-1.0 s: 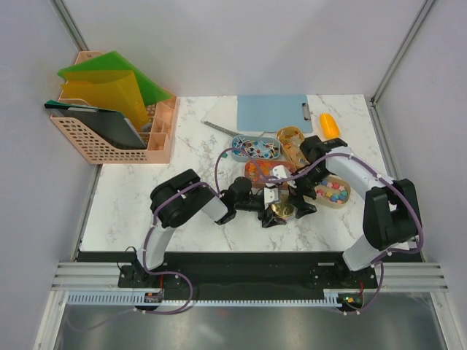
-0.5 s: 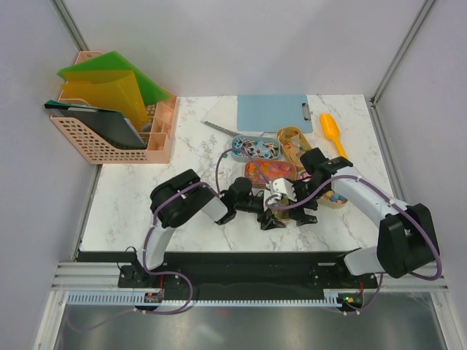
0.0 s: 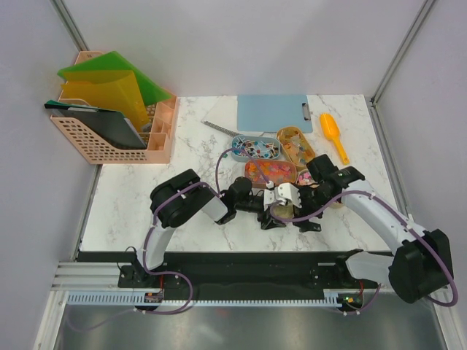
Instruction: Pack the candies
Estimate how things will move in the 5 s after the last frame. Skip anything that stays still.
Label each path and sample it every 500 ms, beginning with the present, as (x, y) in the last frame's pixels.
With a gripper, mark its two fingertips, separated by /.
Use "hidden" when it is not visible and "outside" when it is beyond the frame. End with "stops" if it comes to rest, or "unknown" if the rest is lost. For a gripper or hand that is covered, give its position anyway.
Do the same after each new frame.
robot's right gripper: (300, 230)/(296, 206) (291, 215)/(287, 193) (294, 218)/(289, 197) (301, 242)/(296, 220) (297, 223)/(295, 200) (291, 211)/(286, 188) (294, 215)/(287, 193) (299, 225)/(294, 202) (301, 241)/(297, 218) (294, 213)/(292, 190) (293, 210)/(286, 188)

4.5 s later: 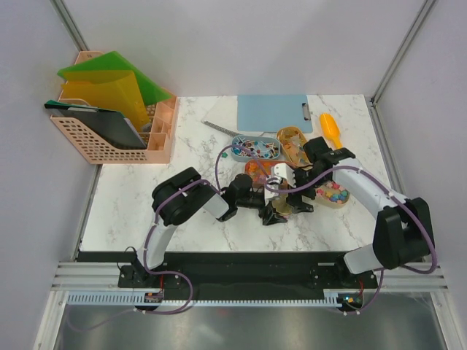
robot's left gripper: (285, 200)/(286, 220) (285, 197)/(287, 218) (285, 197)/(287, 218) (285, 197)/(287, 218) (285, 197)/(287, 218) (284, 197)/(286, 216) (283, 195)/(287, 214) (283, 193)/(287, 213) (280, 195)/(282, 217) (264, 202)/(265, 224) (212, 124)/(231, 138)
robot's right gripper: (293, 212)/(291, 189) (294, 210)/(286, 189) (289, 213)/(281, 191) (286, 212)/(283, 193) (284, 212)/(286, 193) (282, 209)/(286, 191) (282, 208)/(287, 189) (291, 209)/(296, 188) (312, 188)/(320, 168) (310, 175)/(321, 156) (334, 139)/(359, 136)

